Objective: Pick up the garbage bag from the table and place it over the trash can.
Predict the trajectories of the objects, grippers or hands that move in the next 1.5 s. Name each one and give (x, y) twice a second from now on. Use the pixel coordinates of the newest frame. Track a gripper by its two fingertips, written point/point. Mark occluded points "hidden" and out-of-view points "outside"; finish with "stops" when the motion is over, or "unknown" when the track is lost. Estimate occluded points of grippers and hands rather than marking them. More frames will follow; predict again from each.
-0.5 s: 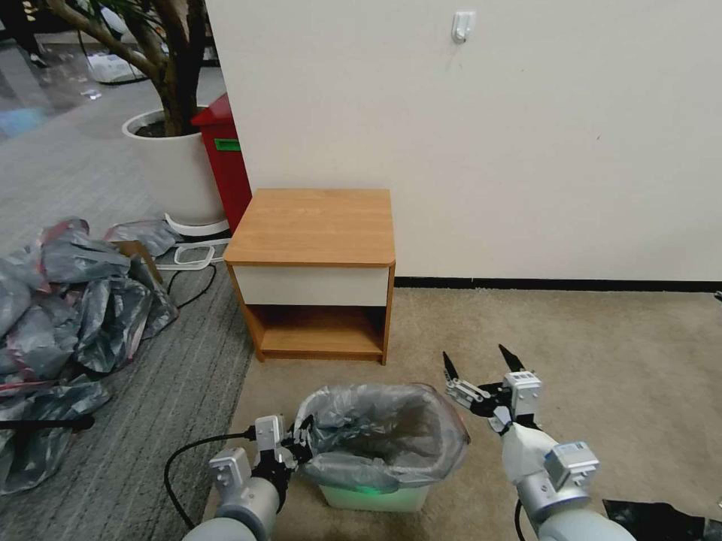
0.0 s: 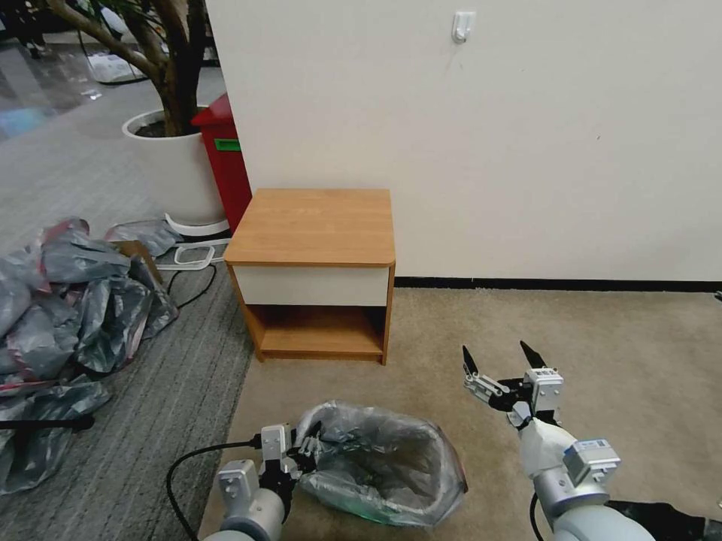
robot's left gripper: (305, 425)/(320, 422) (274, 424)/(316, 418) (211, 343)/(274, 344) (208, 364)/(273, 369)
robot's right gripper: (521, 345)/(465, 349) (516, 341)/(460, 344) (523, 361)/(469, 358) (567, 382)/(507, 375)

